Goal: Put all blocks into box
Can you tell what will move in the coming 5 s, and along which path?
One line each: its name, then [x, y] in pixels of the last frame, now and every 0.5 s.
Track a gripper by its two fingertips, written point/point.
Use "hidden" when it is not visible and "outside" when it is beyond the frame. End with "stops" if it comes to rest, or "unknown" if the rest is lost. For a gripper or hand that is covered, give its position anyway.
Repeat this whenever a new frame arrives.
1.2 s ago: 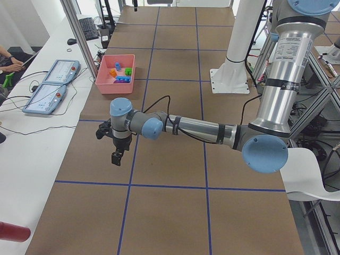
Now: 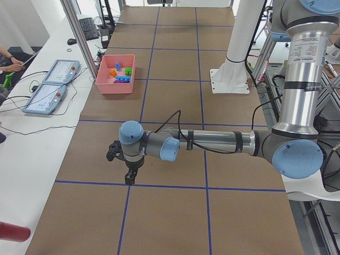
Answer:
robot's left gripper: [133, 183]/[141, 166] [142, 189]/[149, 171] [138, 190]/[145, 171] stops
robot's right gripper: [165, 7]/[163, 2] [168, 5]/[167, 2] [169, 5]/[168, 1] stops

